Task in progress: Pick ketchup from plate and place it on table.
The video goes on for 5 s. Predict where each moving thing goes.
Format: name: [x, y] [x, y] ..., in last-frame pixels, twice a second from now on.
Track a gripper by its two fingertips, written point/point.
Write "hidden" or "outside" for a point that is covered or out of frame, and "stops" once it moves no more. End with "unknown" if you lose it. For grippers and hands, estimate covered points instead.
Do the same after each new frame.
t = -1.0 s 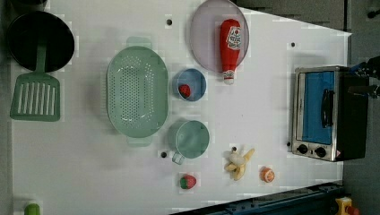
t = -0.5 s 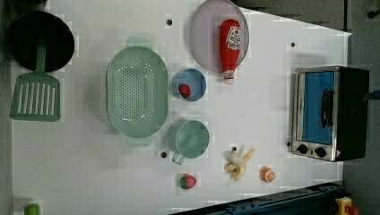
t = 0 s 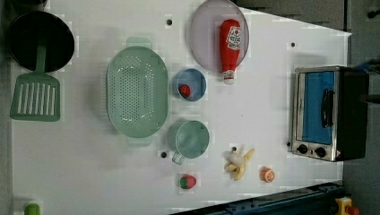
red plush ketchup bottle: [230, 49] [230, 49] [230, 49] [230, 49] [230, 49] [230, 45] [235, 45] [276, 52] [332, 67] [303, 104] [268, 116]
black robot gripper: [354, 69]/[360, 98] [286, 65]/[303, 84] [253, 58]/[271, 71] [229, 54]/[246, 61] [218, 50]/[236, 54] [220, 46]/[234, 49] [227, 44]/[239, 47] [267, 48]/[280, 53] [321, 64]/[333, 69] [294, 100]/[306, 104] [268, 111]/[280, 115]

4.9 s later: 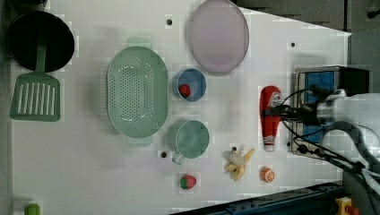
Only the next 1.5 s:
red plush ketchup bottle: [270, 116] [262, 116] [253, 117] [246, 118]
black robot gripper: [262, 113]/[274, 115] [287, 105]/[298, 114] [312, 98]/[322, 113] [333, 91]/[343, 112]

